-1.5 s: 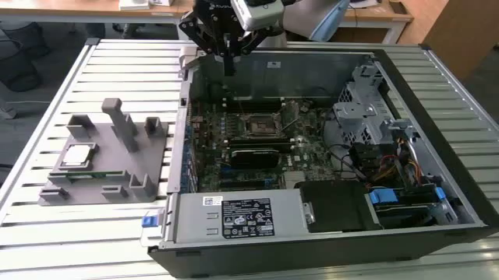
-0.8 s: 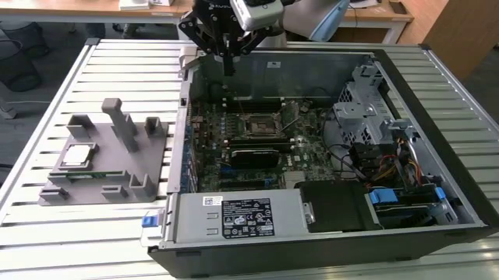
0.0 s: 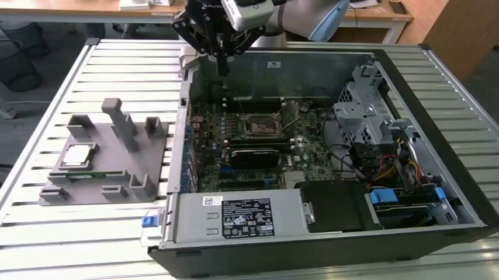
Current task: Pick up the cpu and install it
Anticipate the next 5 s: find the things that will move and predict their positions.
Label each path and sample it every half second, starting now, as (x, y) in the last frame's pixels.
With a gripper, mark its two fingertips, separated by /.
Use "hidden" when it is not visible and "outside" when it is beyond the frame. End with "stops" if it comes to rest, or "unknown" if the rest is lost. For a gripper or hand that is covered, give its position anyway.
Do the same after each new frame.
gripper: (224, 77)/(224, 77) (222, 77)/(221, 77) (220, 77)/(220, 77) (218, 77)/(217, 77) (212, 77)/(212, 77) (204, 77)/(203, 77) (193, 77)/(193, 77) (180, 77)/(180, 77) (170, 77)/(169, 77) (158, 77)/(158, 77) (147, 76)/(146, 76)

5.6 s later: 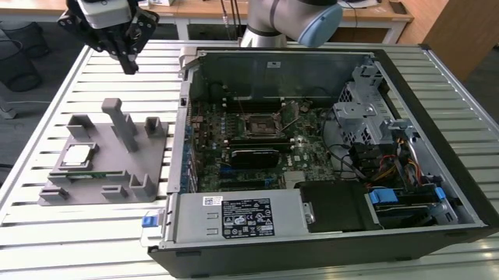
gripper: (134, 75)/(133, 75) (121, 75)/(121, 75) (111, 76)/(110, 76) (101, 76)/(101, 76) (91, 78)/(91, 78) (81, 79)/(81, 79) (72, 80)/(71, 80) (61, 81)/(61, 81) (49, 81)/(49, 81) (45, 83)/(44, 83) (46, 86)/(45, 86)

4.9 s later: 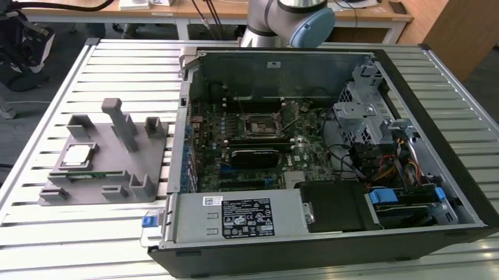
gripper: (45, 85)/(45, 85) (47, 90)/(47, 90) (46, 97)/(46, 97) (48, 102)/(48, 102) (50, 106)/(49, 106) (49, 112)/(48, 112) (57, 116)/(42, 116) (64, 119)/(39, 119) (70, 121)/(34, 122) (74, 123)/(33, 124) (76, 126)/(34, 127)

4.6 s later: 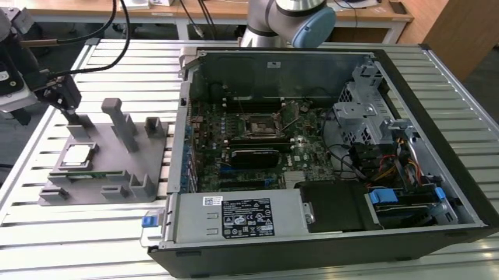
gripper: (75, 124)/(33, 124) (76, 127)/(35, 128) (78, 130)/(37, 131) (80, 133)/(40, 134) (82, 136)/(42, 137) (83, 138)/(44, 139) (84, 141)/(46, 142) (86, 144)/(48, 145) (88, 146)/(51, 147) (90, 149)/(53, 150) (92, 151)/(56, 152)

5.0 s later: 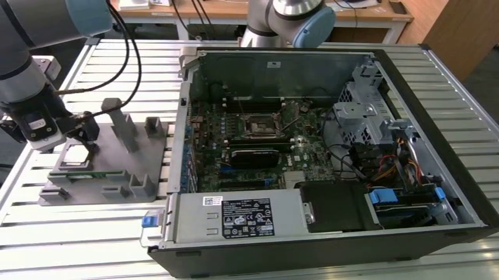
gripper: (92, 151)/(56, 152) (94, 153)/(58, 155) (93, 155)/(61, 156) (92, 155)/(63, 156) (92, 156)/(64, 157) (91, 158)/(63, 159) (94, 158)/(66, 159) stops

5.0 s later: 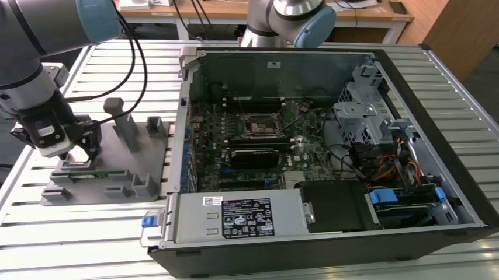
silver CPU: (78, 155) (78, 155) (78, 155) (78, 155) (78, 155) (78, 155) (77, 154) (75, 152) (72, 148) (68, 143) (63, 138)
gripper: (93, 158)/(68, 158) (93, 157)/(66, 157) (93, 157)/(65, 158) (93, 157)/(65, 158) (93, 157)/(66, 158) (94, 157)/(67, 158) (92, 158)/(70, 159) (90, 156)/(68, 156) (87, 152)/(65, 153) (84, 147)/(61, 148) (80, 142)/(56, 143)

